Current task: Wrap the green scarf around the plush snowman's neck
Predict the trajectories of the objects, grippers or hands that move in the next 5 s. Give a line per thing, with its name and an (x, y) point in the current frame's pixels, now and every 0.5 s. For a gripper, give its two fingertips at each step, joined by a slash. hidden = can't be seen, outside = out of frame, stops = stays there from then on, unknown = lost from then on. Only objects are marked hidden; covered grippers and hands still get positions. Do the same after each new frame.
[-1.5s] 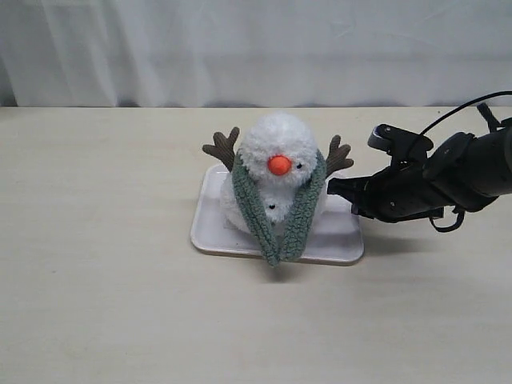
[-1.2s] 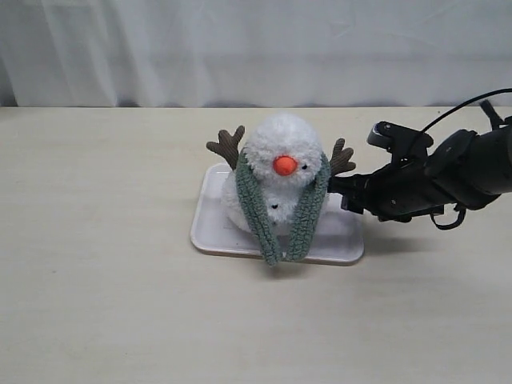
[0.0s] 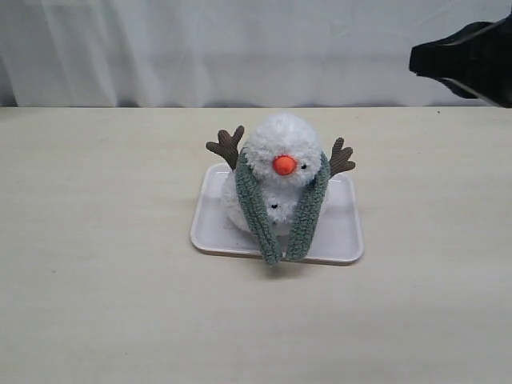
robot's right gripper: (416, 54)/(420, 54) outside outside outside outside outside outside outside outside outside outside

